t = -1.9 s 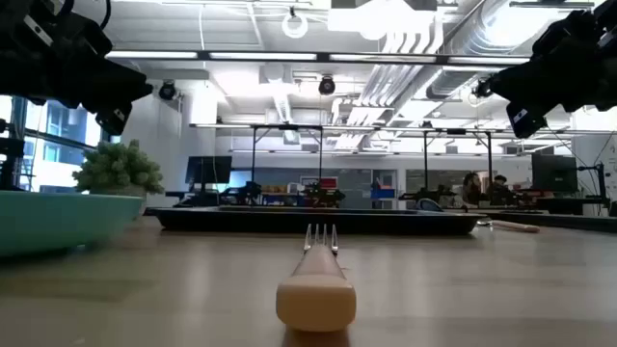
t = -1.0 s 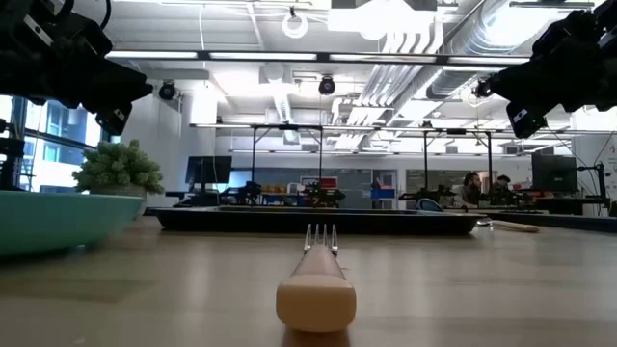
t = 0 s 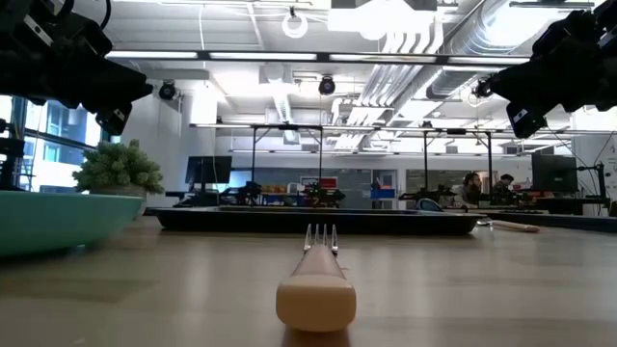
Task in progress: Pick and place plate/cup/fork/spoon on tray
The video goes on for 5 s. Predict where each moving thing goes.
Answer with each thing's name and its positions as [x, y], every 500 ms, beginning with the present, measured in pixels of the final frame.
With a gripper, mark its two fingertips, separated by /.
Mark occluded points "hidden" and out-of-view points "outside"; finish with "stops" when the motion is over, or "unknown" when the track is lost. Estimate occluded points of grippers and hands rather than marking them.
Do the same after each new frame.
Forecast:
robot's left gripper: [151, 88]/[145, 81] [151, 88]/[145, 81] [152, 89]/[147, 81] [152, 89]/[149, 79] [154, 77]/[150, 67] [159, 59]/[155, 48] stops
robot's right gripper: [499, 75]/[492, 84] [499, 75]/[492, 84] [499, 75]/[492, 84] [492, 77]/[487, 86] [486, 36]/[481, 46] outside outside outside outside outside outside

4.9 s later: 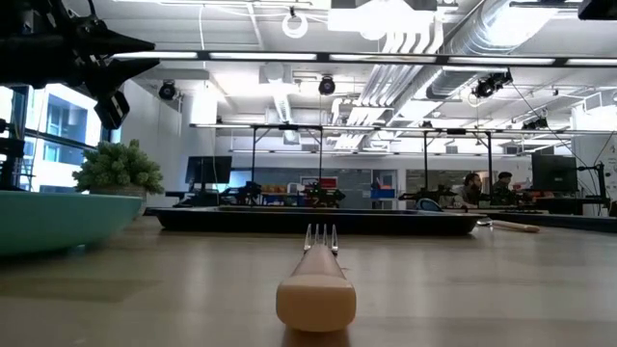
copper faceted cup: hidden hidden hidden hidden [416, 48] [393, 64] [390, 84] [382, 97] [383, 122] [394, 148] [397, 160]
robot's right gripper: outside outside outside [553, 20]/[552, 20] [441, 11]/[441, 11] [416, 38]/[416, 38] [414, 67]/[414, 67] [406, 83]/[406, 83] [402, 106]/[402, 106] [410, 128]/[410, 128] [412, 149]/[412, 149]

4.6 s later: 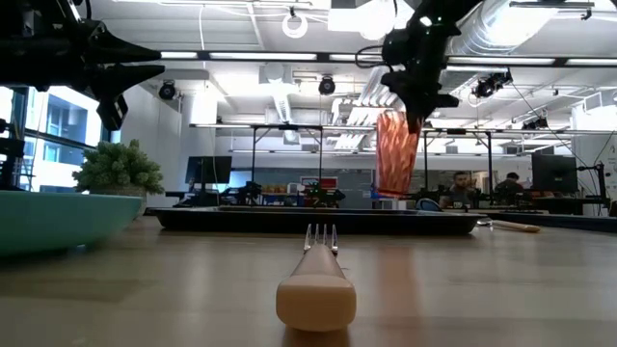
copper faceted cup: [396, 153] [397, 161] [398, 169] [398, 177] stops
robot's left gripper: [164, 68]/[161, 58] [164, 68]/[161, 58] [164, 68]/[161, 58] [164, 74]/[161, 64] [164, 73]/[161, 64] [164, 73]/[161, 64] [164, 74]/[161, 64] [164, 74]/[161, 64] [164, 67]/[161, 57] [155, 27]/[150, 16] [156, 23]/[152, 13]
robot's right gripper: [411, 133]/[411, 133] [410, 151]/[410, 151] [409, 154]/[409, 154] [408, 154]/[410, 154] [405, 153]/[411, 154] [405, 153]/[412, 154] [406, 135]/[413, 137] [407, 95]/[414, 99] [397, 59]/[404, 66] [395, 27]/[403, 36] outside/[414, 1]

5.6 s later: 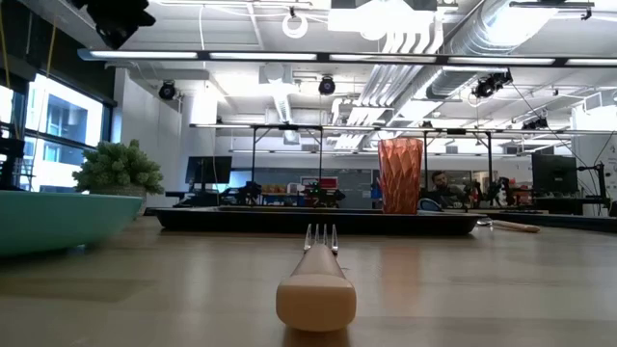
teal plate: [56, 222] [56, 222] [56, 222] [56, 222] [56, 222] [56, 222] [57, 222] [60, 222] [69, 227] [147, 172] [281, 127]
robot's left gripper: [156, 25]/[149, 10] [149, 65]/[140, 50] [148, 94]/[134, 81] [144, 131]/[124, 121] [137, 175]/[114, 172] [138, 197]/[116, 198] [144, 206]/[120, 208] [135, 221]/[113, 224] [104, 221]/[102, 221] [177, 154]/[177, 154] [248, 119]/[248, 119]
robot's right gripper: outside outside/[449, 5] outside/[449, 5] outside/[449, 5] outside/[449, 5] outside/[449, 5] outside/[449, 5] outside/[449, 5] outside/[449, 5] outside/[448, 5] outside/[435, 1]

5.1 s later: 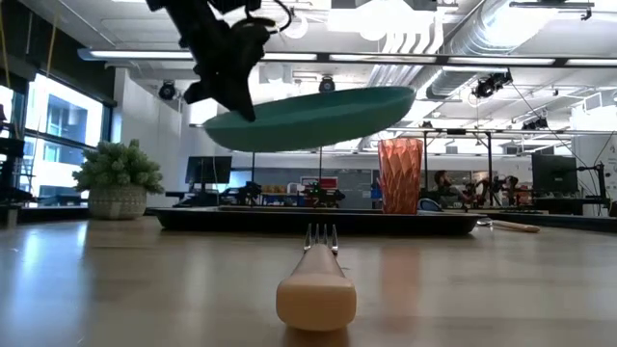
teal plate: [309, 120] [313, 120] [315, 126] [316, 157] [317, 188] [317, 202] [317, 205] stops
robot's left gripper: [252, 121]/[252, 121] [266, 117]/[267, 117] [256, 123]/[256, 123] [256, 153]/[257, 153] [257, 190]/[258, 189] [256, 198]/[257, 197] [255, 198]/[258, 197] [252, 199]/[261, 196] [254, 168]/[263, 164] [251, 105]/[257, 98] [232, 94]/[238, 86]
robot's right gripper: outside/[432, 1] outside/[420, 5] [403, 8]/[413, 15] [402, 36]/[411, 41] [403, 49]/[411, 52] [403, 50]/[412, 53] [403, 50]/[412, 53] [403, 49]/[411, 53] [403, 49]/[411, 53] [416, 41]/[425, 47] [456, 68]/[467, 73]

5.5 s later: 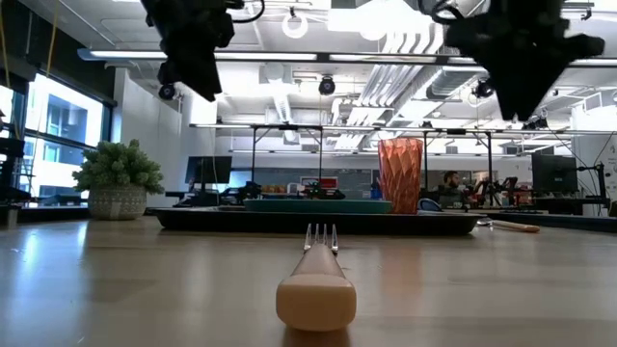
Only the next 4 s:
robot's right gripper: [505, 121]/[518, 122] [538, 148]/[553, 150] [510, 167]/[522, 170] [491, 176]/[503, 178] [490, 181]/[503, 183] [501, 208]/[514, 208] [494, 213]/[507, 213] [517, 230]/[531, 230] [511, 232]/[525, 232]

